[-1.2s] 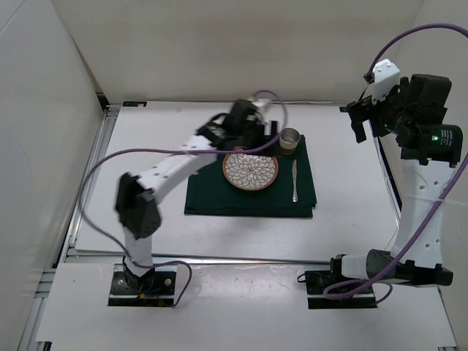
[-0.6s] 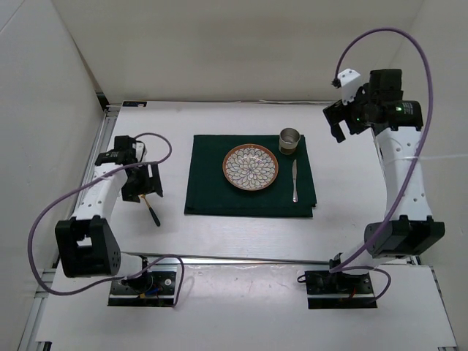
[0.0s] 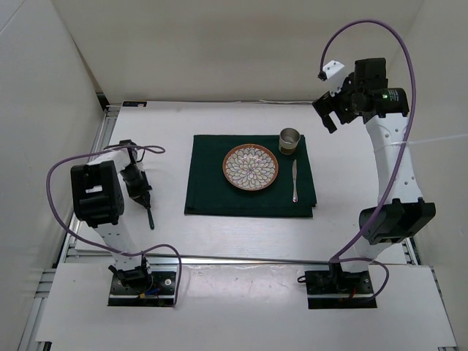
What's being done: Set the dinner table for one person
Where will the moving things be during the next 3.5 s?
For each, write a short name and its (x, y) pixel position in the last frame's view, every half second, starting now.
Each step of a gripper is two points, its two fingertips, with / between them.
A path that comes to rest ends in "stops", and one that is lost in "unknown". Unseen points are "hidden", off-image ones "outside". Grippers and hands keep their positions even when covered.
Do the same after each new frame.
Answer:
gold fork with dark green handle: (148, 206) (183, 177) (203, 168) (206, 176) stops
robot's left gripper: (149, 206)/(149, 206) (172, 158)/(172, 158) (214, 177)/(214, 177) (205, 177)/(205, 177) (208, 178)/(208, 178) (207, 179)/(210, 178) (189, 161)/(205, 156) (109, 137)/(133, 131)
robot's right gripper: (325, 124)/(349, 106) (334, 128)/(359, 111) (337, 130)/(363, 113) (338, 130)/(364, 112) (338, 129)/(364, 112) (339, 129)/(366, 112) (340, 133)/(366, 116) (364, 157)/(392, 147)

